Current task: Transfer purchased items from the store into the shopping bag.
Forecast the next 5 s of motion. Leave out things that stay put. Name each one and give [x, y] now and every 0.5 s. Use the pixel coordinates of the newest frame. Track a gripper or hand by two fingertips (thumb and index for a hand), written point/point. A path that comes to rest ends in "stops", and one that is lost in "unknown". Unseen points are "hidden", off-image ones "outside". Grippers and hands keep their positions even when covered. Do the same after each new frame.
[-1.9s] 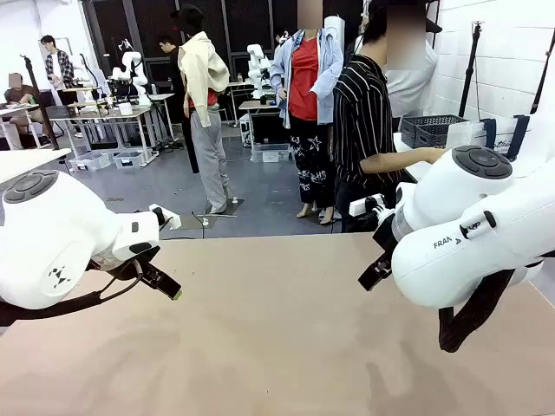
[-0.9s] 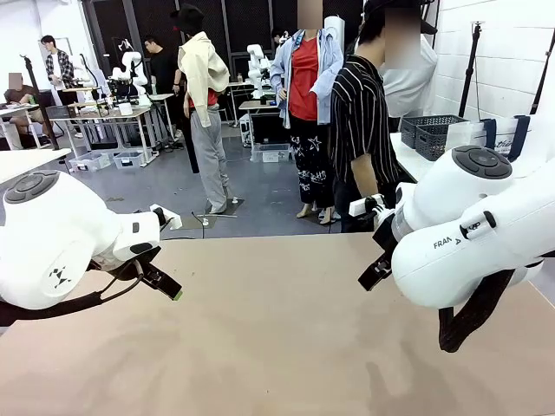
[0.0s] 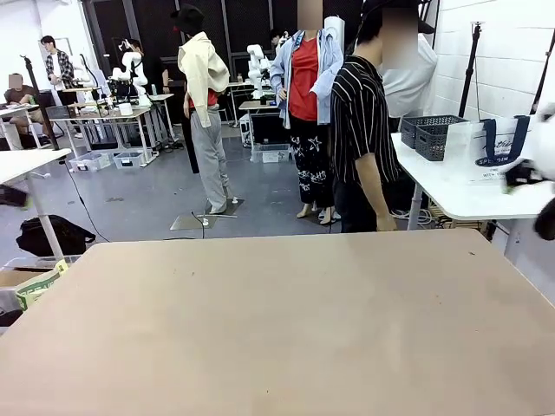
white tote bag with navy handles: [490, 150] [490, 150] [490, 150] [490, 150] [491, 150] [491, 149] [475, 143] [448, 133] [413, 132] [367, 145] [321, 158]
hand on the left: [396, 232]/[392, 243] [396, 232]/[392, 242] [397, 230]/[393, 239] [402, 218]/[400, 224] [424, 192]/[426, 198] [446, 166]/[453, 172] [436, 152]/[444, 158] [406, 146]/[413, 150] [373, 146]/[379, 151] [335, 157]/[340, 165] [298, 167]/[301, 180]
hand on the right: outside outside outside outside outside outside outside outside [378, 204]/[383, 212] [371, 218]/[377, 227] [365, 232]/[370, 242]
robot's left gripper: [36, 206]/outside outside outside outside stops
robot's right gripper: [544, 190]/[499, 189] outside outside outside stops

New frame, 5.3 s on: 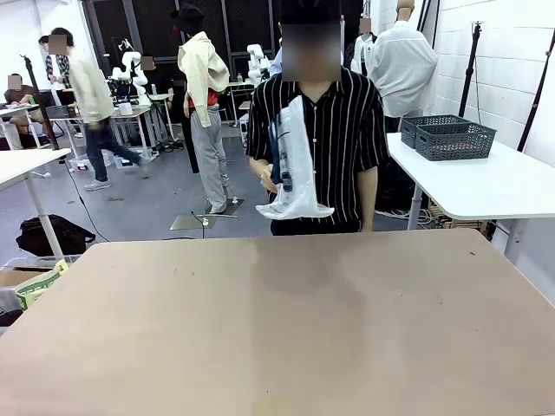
white tote bag with navy handles: [293, 166] [275, 211] [256, 255] [248, 273] stops
hand on the left: [276, 173]/[277, 188] [263, 190]/[262, 204] [251, 207]/[247, 219] [242, 222]/[237, 234] [236, 229]/[232, 242] [233, 232]/[229, 243] [232, 232]/[228, 244] [279, 224]/[276, 235] [337, 215]/[336, 223] [387, 184]/[388, 191] [418, 158]/[421, 164]
robot's left gripper: outside outside outside outside outside [71, 156]/[37, 151] [155, 154]/[129, 147] [156, 154]/[130, 147] [211, 152]/[185, 149] [238, 176]/[214, 177] [240, 177]/[217, 178]
robot's right gripper: outside outside outside outside outside [511, 144]/[474, 136] [419, 153]/[387, 154] [420, 151]/[388, 152] [318, 158]/[283, 155] [273, 210]/[233, 210] [269, 214]/[229, 214]

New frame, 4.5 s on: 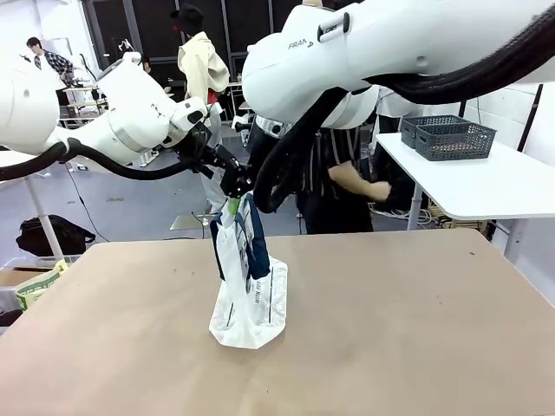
white tote bag with navy handles: [248, 273] [248, 273] [248, 273] [248, 274] [248, 274] [247, 274] [247, 274] [247, 274] [247, 273] [239, 261] [231, 262]
dark gray plastic basket: [454, 141] [454, 141] [454, 141] [454, 141] [450, 145] [447, 147] [445, 140] [438, 136] [427, 140] [403, 155] [371, 168]
hand on the left: [387, 184]/[388, 191] [418, 158]/[421, 164] [443, 138]/[451, 145] [457, 130]/[475, 140] [449, 134]/[469, 144] [448, 135]/[461, 148] [443, 128]/[458, 140] [431, 129]/[443, 139] [417, 139]/[419, 149] [376, 141]/[387, 156] [334, 153]/[345, 164]
hand on the right: outside outside outside outside outside outside outside outside outside [408, 140]/[396, 165] [381, 139]/[374, 172]
robot's left gripper: [238, 176]/[214, 177] [240, 177]/[217, 178] [241, 187]/[217, 187] [241, 188]/[217, 188] [240, 190]/[217, 190] [240, 190]/[216, 190] [241, 192]/[217, 193] [239, 198]/[219, 198] [234, 201]/[225, 201] [217, 199]/[217, 199] [182, 205]/[181, 205]
robot's right gripper: [273, 210]/[233, 210] [269, 214]/[229, 214] [256, 221]/[216, 221] [260, 223]/[220, 223] [259, 212]/[219, 210] [264, 218]/[225, 217] [262, 229]/[223, 228] [257, 236]/[223, 238] [247, 238]/[235, 239] [256, 229]/[256, 229] [271, 232]/[270, 232]

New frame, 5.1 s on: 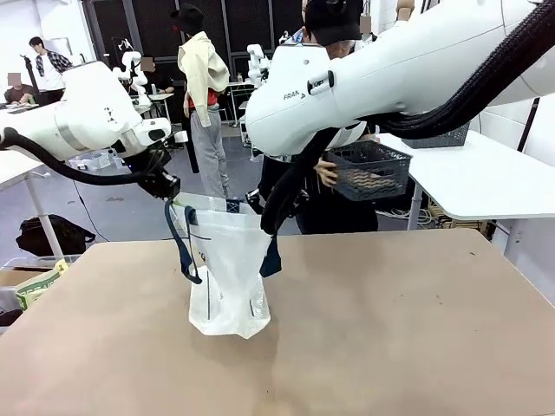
white tote bag with navy handles: [229, 263] [234, 266] [238, 269] stops
dark gray plastic basket: [364, 170] [357, 189] [353, 208] [358, 233] [365, 258] [365, 268] stops
brown spiral notebook: hidden hidden [345, 213] [347, 238] [352, 263] [352, 273] stops
yellow utility knife: hidden hidden hidden [356, 230] [362, 256] [363, 268] stops
black stapler: hidden hidden hidden [375, 225] [379, 247] [378, 257] stops
hand on the left: [326, 156]/[336, 166] [317, 173]/[322, 187] [311, 189]/[310, 208] [311, 207]/[311, 230] [310, 223]/[311, 248] [310, 224]/[310, 253] [311, 225]/[309, 250] [313, 228]/[308, 245] [315, 230]/[307, 240] [313, 229]/[306, 240] [320, 231]/[324, 237]
hand on the right: [375, 139]/[369, 174] [381, 155]/[379, 182] [385, 171]/[388, 192] [386, 186]/[392, 206] [389, 205]/[397, 224] [388, 214]/[396, 233] stops
robot's left gripper: [178, 210]/[178, 210] [178, 223]/[178, 223] stops

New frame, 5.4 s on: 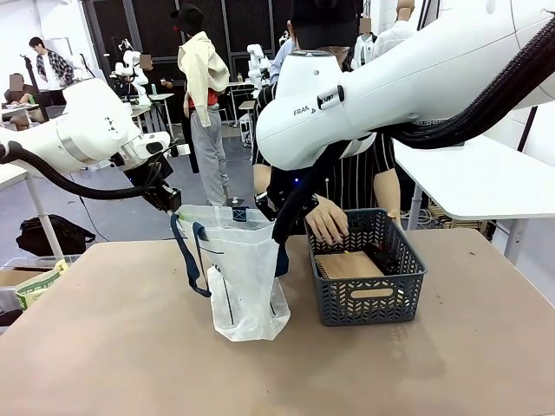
brown spiral notebook: [352, 273] [353, 272] [371, 254] [315, 214] [259, 173] [222, 146] [217, 166] [219, 224] [232, 269] stops
hand on the left: [330, 234]/[347, 234] [349, 261]/[333, 275] [349, 229]/[352, 237] [302, 194]/[298, 196] [256, 159]/[243, 154] [225, 132]/[207, 122] [219, 141]/[195, 132] [227, 182]/[198, 180] [279, 192]/[274, 205] [317, 227]/[318, 237] [356, 262]/[362, 270]

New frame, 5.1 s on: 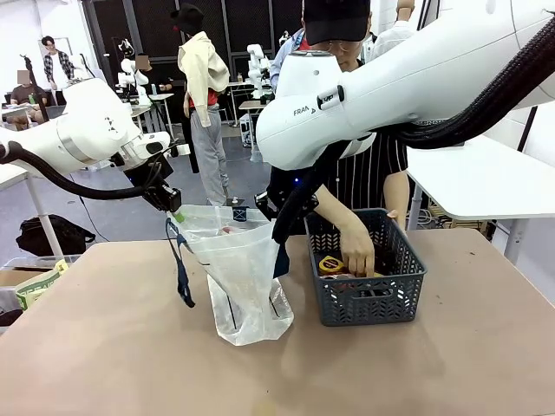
black-handled scissors: [370, 283] [371, 275] [372, 267] [362, 238] [301, 198] [235, 153] hidden hidden hidden hidden hidden
yellow utility knife: [363, 268] [359, 258] [354, 249] [340, 221] [279, 187] [232, 170] hidden hidden hidden hidden hidden
hand on the left: [363, 269]/[370, 276] [363, 261]/[367, 270] [363, 253]/[363, 264] [349, 225]/[347, 237] [287, 185]/[284, 198] [241, 156]/[239, 167] [230, 161]/[224, 173] [227, 192]/[213, 206] [255, 210]/[247, 220] [322, 252]/[308, 262] [362, 277]/[345, 287]

